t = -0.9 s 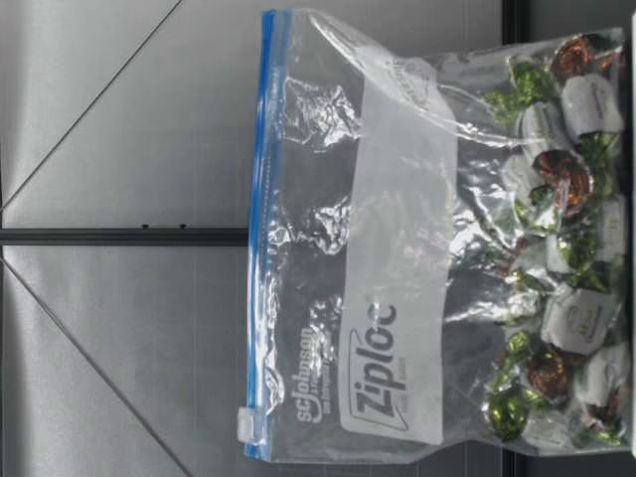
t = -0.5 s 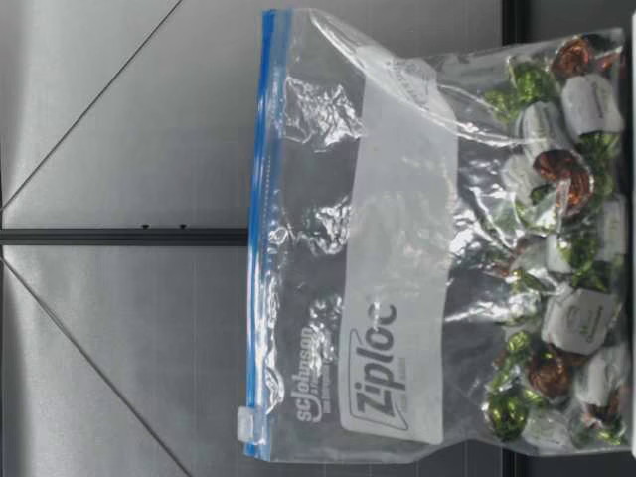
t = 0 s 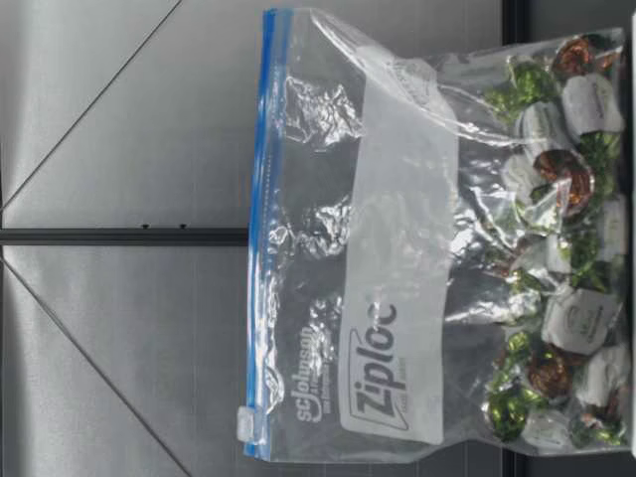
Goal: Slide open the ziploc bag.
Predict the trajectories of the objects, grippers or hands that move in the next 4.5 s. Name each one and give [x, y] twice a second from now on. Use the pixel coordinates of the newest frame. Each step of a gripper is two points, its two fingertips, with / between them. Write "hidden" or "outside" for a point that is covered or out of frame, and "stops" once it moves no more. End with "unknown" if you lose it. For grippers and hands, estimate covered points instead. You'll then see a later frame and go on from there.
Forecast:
clear ziploc bag of candies: [429, 243] [429, 243] [429, 243] [430, 242] [431, 241] [435, 238] [436, 247] [444, 251] [441, 253] [439, 255]
robot's left gripper: outside outside [306, 472]/outside [283, 475]/[282, 475] outside outside outside outside outside outside
robot's right gripper: outside outside [60, 404]/[120, 379] [214, 437]/[255, 402] [240, 430]/[265, 406] [259, 405]/[266, 399] [274, 276]/[279, 276] [291, 52]/[296, 59] [257, 9]/[263, 18] outside/[279, 22]

